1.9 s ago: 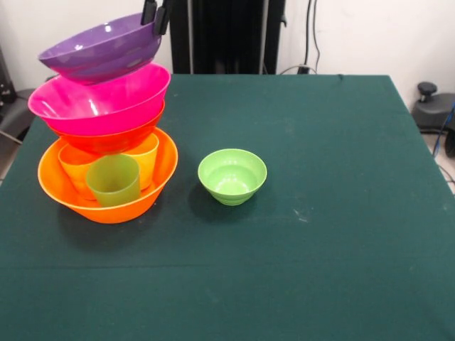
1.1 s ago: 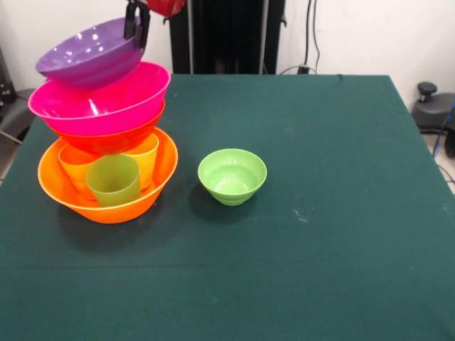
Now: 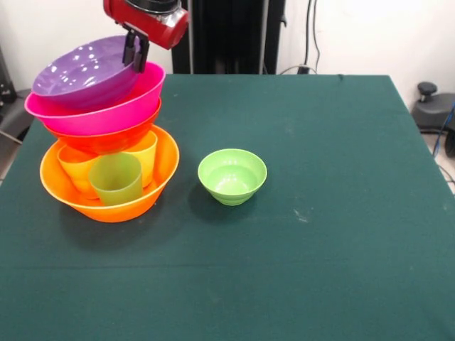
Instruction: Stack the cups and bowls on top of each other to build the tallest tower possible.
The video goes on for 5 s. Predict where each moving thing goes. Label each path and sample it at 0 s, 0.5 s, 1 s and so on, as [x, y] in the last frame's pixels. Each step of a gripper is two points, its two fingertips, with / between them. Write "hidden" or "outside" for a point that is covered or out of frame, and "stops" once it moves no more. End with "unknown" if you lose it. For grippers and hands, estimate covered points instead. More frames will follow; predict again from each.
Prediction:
purple bowl: [87, 73] [76, 70] [75, 73] [87, 83] [91, 87] [91, 86] [90, 92] [85, 102] stops
pink bowl: [96, 100] [95, 100] [93, 100] [88, 101] stops
red-orange bowl: [102, 124] [101, 124] [99, 125] [95, 126] stops
gripper: [135, 71]/[135, 71] [126, 69]/[126, 69] [124, 74]/[124, 74] [137, 83]/[113, 68] [137, 83]/[113, 68] [137, 83]/[113, 68] [143, 75]/[119, 60] [144, 61]/[120, 46] [143, 60]/[118, 45] [158, 69]/[133, 54] [173, 96]/[146, 82]

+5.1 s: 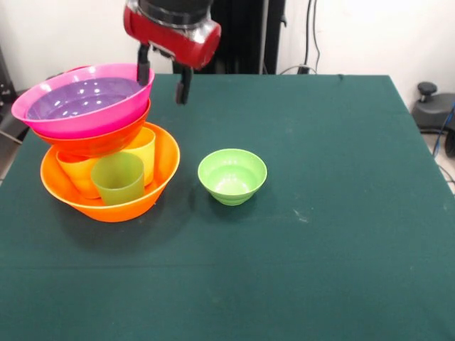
gripper: [175, 100]/[148, 86] [204, 145]/[177, 133] [242, 185]/[214, 173] [260, 196]/[231, 184] [250, 198]/[221, 185] [255, 192]/[228, 179] [256, 189]/[229, 176] [258, 190]/[231, 177] [263, 193]/[237, 181] [265, 195]/[241, 182] [254, 188]/[231, 176]

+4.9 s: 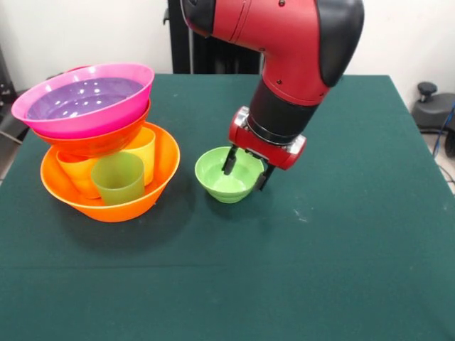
small green bowl: [229, 174] [224, 170] [221, 169] [200, 165] [209, 123] [223, 42] hidden hidden hidden hidden hidden
gripper: [258, 191]/[234, 178] [250, 187]/[227, 175] [242, 198]/[220, 187] [222, 193]/[221, 193] [230, 154]/[230, 154] [252, 60]/[252, 60] outside outside outside outside outside

